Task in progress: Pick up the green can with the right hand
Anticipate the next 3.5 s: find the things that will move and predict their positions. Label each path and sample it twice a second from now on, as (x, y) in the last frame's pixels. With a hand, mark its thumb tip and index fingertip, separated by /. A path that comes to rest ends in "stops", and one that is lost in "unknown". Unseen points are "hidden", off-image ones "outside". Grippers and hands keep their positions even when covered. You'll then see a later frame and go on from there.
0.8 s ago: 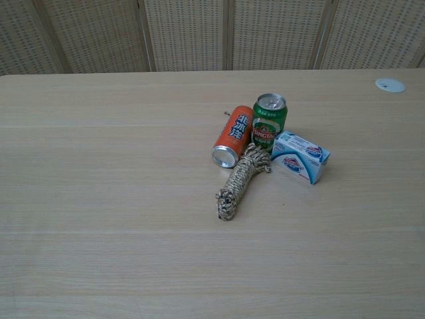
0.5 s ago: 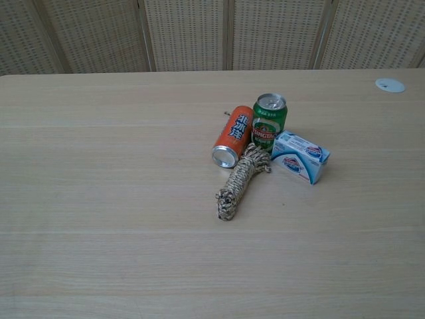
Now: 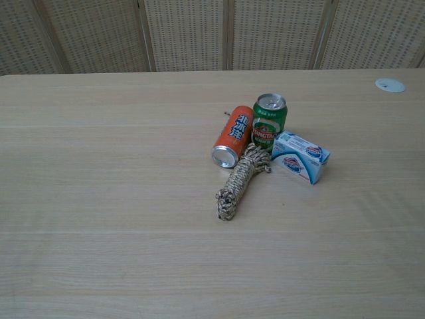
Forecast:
green beer can: (268, 123) (268, 123) (268, 123) (268, 123) (268, 123) (269, 124) (272, 115) (278, 52)
five-fingered robot hand: outside outside (285, 125)/(286, 73) (273, 122)/(282, 77) (260, 122)/(276, 80) (256, 123)/(274, 96) (258, 110)/(276, 86) (264, 45)/(288, 15)

